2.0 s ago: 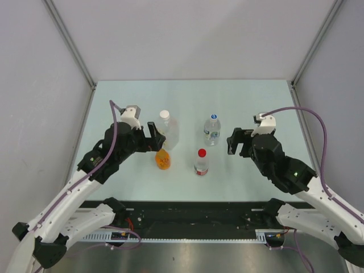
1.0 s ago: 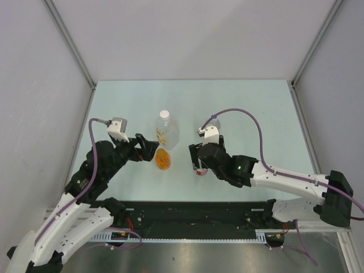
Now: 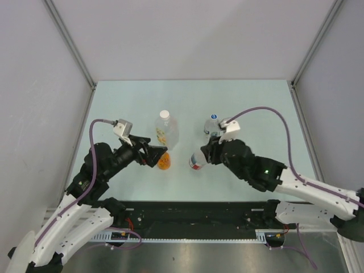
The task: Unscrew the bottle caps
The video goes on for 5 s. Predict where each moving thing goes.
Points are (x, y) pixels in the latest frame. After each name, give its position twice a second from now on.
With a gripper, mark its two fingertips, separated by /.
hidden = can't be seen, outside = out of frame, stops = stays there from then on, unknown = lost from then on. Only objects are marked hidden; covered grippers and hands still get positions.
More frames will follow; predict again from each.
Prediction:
clear bottle with red label: (200, 158) (200, 161) (199, 164) (197, 165) (196, 165) (194, 165) (194, 163) (196, 152) (200, 147) stops
red bottle cap: hidden hidden (214, 147) (213, 147) (212, 147) (212, 147) (211, 145) (210, 136) (211, 131) stops
robot's left gripper: (151, 139)/(167, 147) (177, 135)/(185, 151) (197, 145)/(201, 166) (200, 150)/(204, 170) (203, 155)/(205, 175) (204, 162)/(205, 175) (202, 159)/(205, 171) (197, 140)/(207, 153) (198, 138)/(209, 150) stops
robot's right gripper: (203, 147)/(210, 145) (214, 142)/(217, 141) (208, 148)/(211, 147) (204, 150)/(207, 148) (203, 151)/(206, 149) (203, 151)/(205, 148) (214, 143)/(223, 134) (224, 132)/(237, 131) (212, 134)/(223, 133) (207, 130)/(219, 130) (209, 129)/(215, 129)

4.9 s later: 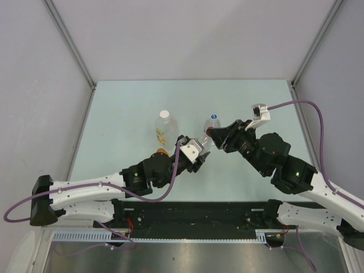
clear bottle with red label: (200, 147) (199, 148) (194, 160) (192, 181) (192, 190) (194, 186) (199, 168) (198, 159) (196, 151) (196, 146) (196, 147)
red bottle cap: (210, 131) (209, 133) (209, 143) (210, 166) (212, 178) (212, 174) (214, 151) (210, 142) (207, 134) stops
robot's left gripper: (199, 140)/(210, 152) (198, 141)/(209, 153) (202, 153)/(207, 168) (207, 181)/(201, 197) (207, 193)/(196, 206) (208, 190)/(199, 203) (209, 157)/(210, 172) (197, 142)/(207, 153) stops
robot's right gripper: (209, 129)/(215, 129) (208, 130)/(213, 129) (206, 141)/(209, 137) (207, 170)/(206, 161) (210, 182)/(207, 172) (210, 182)/(206, 162) (219, 154)/(224, 136) (212, 130)/(223, 125) (201, 131)/(214, 128) (202, 130)/(209, 128) (200, 130)/(210, 128)

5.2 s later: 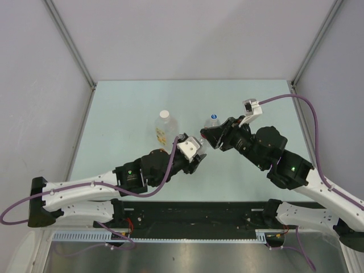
clear bottle with red label: (196, 148) (195, 152) (195, 179) (195, 195) (195, 196) (194, 192) (195, 180) (200, 159) (197, 151) (194, 147) (196, 147)
red bottle cap: (205, 134) (206, 136) (213, 164) (217, 182) (219, 184) (217, 179) (214, 165) (215, 140) (208, 134) (204, 130) (205, 131)
robot's left gripper: (196, 143)/(206, 154) (199, 146)/(207, 159) (210, 176)/(205, 192) (210, 197)/(199, 209) (210, 199)/(198, 209) (210, 194)/(200, 205) (210, 183)/(202, 197) (209, 151)/(213, 165) (196, 142)/(206, 154) stops
robot's right gripper: (202, 130)/(209, 128) (203, 133)/(207, 131) (208, 164)/(207, 156) (214, 186)/(210, 177) (218, 189)/(214, 179) (217, 185)/(213, 174) (220, 188)/(213, 164) (216, 139)/(225, 128) (212, 128)/(224, 125) (204, 131)/(216, 128) (203, 131)/(214, 128)

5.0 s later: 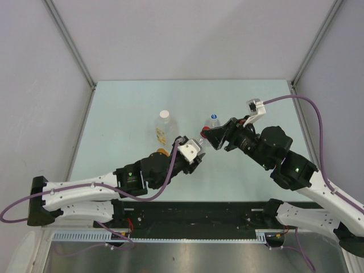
clear bottle with red label: (196, 147) (197, 148) (196, 159) (193, 176) (189, 184) (184, 171) (177, 158) (175, 156) (177, 158) (179, 156) (188, 159)
red bottle cap: (205, 131) (206, 133) (209, 144) (216, 163) (230, 163) (243, 115) hidden hidden hidden hidden (254, 138)
robot's left gripper: (195, 142)/(205, 153) (196, 143)/(206, 154) (197, 147)/(206, 159) (205, 177)/(202, 193) (203, 185)/(195, 200) (197, 163)/(197, 178) (184, 150)/(189, 164) (182, 149)/(187, 162) (183, 151)/(188, 163) (183, 151)/(189, 163) (193, 149)/(199, 161)
robot's right gripper: (203, 131)/(214, 128) (206, 130)/(210, 129) (205, 134)/(209, 132) (211, 168)/(210, 160) (228, 179)/(226, 170) (248, 118)/(255, 119) (263, 128)/(268, 131) (256, 135)/(260, 137) (253, 136)/(258, 139) (255, 130)/(264, 136) (240, 112)/(249, 111)

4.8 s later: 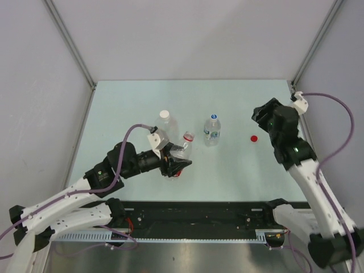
clear bottle with red label: (180, 155) (198, 164) (200, 165) (201, 165) (202, 165) (211, 146) (244, 114) (256, 106) (257, 109) (256, 113) (256, 114)
robot's left gripper: (185, 149)/(192, 161) (205, 158)/(208, 170) (209, 159)/(211, 172) (210, 161)/(212, 174) (210, 161)/(212, 174) (195, 145)/(203, 168) (150, 136)/(162, 160) (147, 137)/(163, 155) (152, 141)/(168, 157) stops
robot's right gripper: (256, 109)/(266, 116) (225, 134)/(232, 128) (211, 152)/(218, 144) (208, 151)/(214, 145) (211, 150)/(214, 146) (217, 142)/(221, 139) (254, 90)/(261, 92) (265, 92)/(271, 94) (259, 98)/(265, 100) (259, 100)/(264, 102) (258, 101)/(265, 104)

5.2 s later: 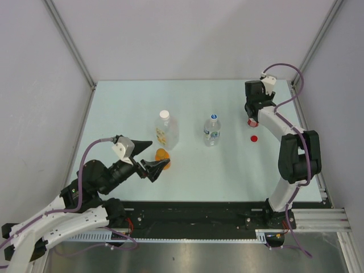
clear bottle with blue cap and label: (212, 131) (212, 131) (212, 131) (212, 131) (212, 131) (211, 131) (208, 130) (205, 142) (204, 163) (199, 171) (195, 167)
robot's left gripper: (153, 142)/(170, 158) (154, 142)/(170, 158) (154, 142)/(170, 158) (153, 140)/(172, 149) (160, 144)/(178, 155) (159, 145)/(177, 156) (158, 145)/(176, 156) (152, 134)/(172, 145) (183, 135)/(190, 160) (193, 151)/(188, 176) (194, 152)/(191, 175)
robot's right gripper: (257, 103)/(266, 106) (256, 100)/(268, 104) (254, 96)/(269, 101) (221, 108)/(243, 109) (205, 116)/(225, 115) (205, 117)/(221, 116) (210, 118)/(217, 118) (217, 115)/(223, 114) (218, 149)/(220, 143) (210, 156)/(211, 149) (206, 151)/(206, 144)

